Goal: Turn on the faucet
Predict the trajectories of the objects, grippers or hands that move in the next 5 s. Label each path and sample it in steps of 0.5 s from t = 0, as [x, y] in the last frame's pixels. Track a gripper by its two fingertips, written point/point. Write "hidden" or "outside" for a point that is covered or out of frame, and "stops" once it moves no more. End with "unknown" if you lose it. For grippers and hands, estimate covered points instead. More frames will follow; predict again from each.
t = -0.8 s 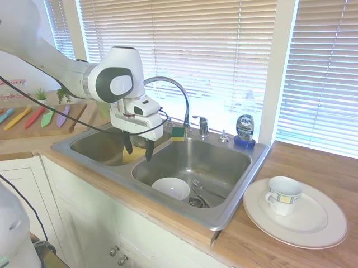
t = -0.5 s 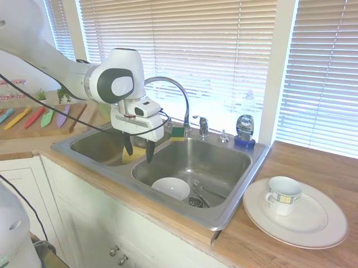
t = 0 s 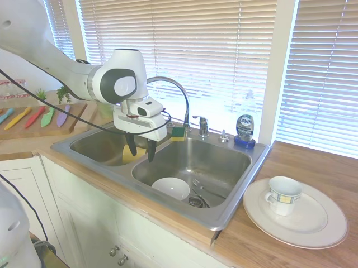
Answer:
gripper: [153, 161]/[136, 155] [151, 161]/[141, 157] [150, 157]/[148, 156] [171, 140]/[171, 140] [188, 130]/[188, 130] [193, 125]/[193, 125] [196, 119]/[196, 119] [199, 110]/[199, 110] [197, 111]/[197, 111] [186, 135]/[186, 135] [166, 142]/[166, 142]

